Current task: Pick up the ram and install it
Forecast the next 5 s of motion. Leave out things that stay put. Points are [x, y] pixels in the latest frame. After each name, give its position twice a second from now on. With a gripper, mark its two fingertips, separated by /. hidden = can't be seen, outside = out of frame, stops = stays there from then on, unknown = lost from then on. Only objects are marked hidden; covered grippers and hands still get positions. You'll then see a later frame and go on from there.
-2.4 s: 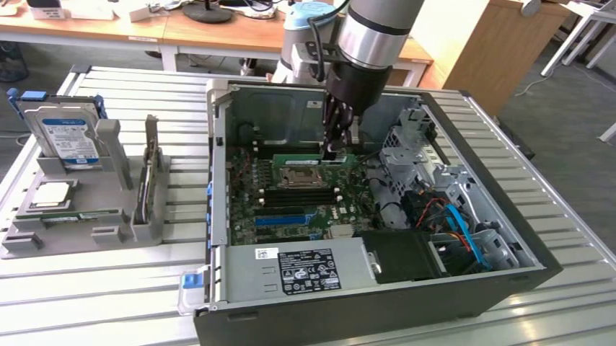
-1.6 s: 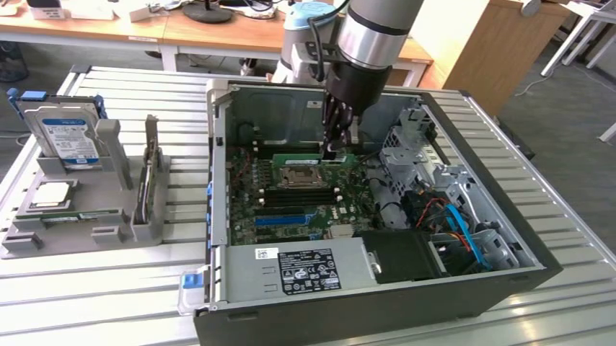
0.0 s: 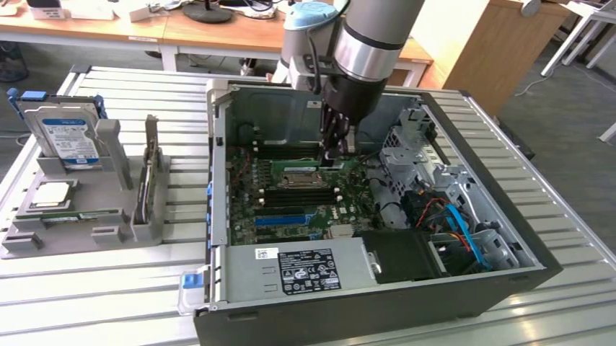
green RAM stick: [308, 166] [307, 168] [307, 169] [307, 171] [306, 173] [306, 175] [306, 176] stops
black robot gripper: [326, 167]/[326, 164] [326, 169]/[326, 166] [325, 170]/[325, 167] [324, 171]/[324, 169] [324, 173]/[324, 170] [324, 175]/[324, 172] [323, 176]/[323, 173] stops

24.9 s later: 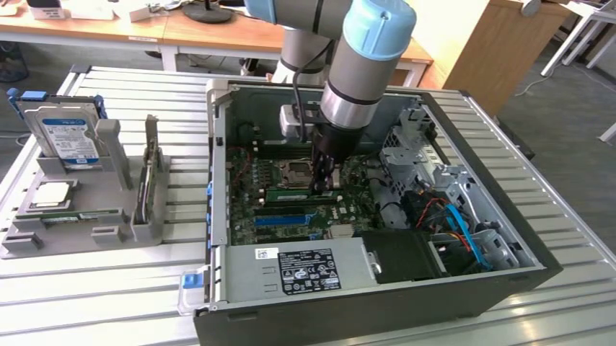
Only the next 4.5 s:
black robot gripper: [317, 196]/[317, 193] [317, 196]/[317, 193] [317, 197]/[317, 194] [317, 198]/[317, 193] [318, 199]/[317, 191] [318, 199]/[317, 191] [318, 197]/[317, 189] [319, 191]/[318, 184] [321, 184]/[320, 177] [323, 178]/[322, 170]

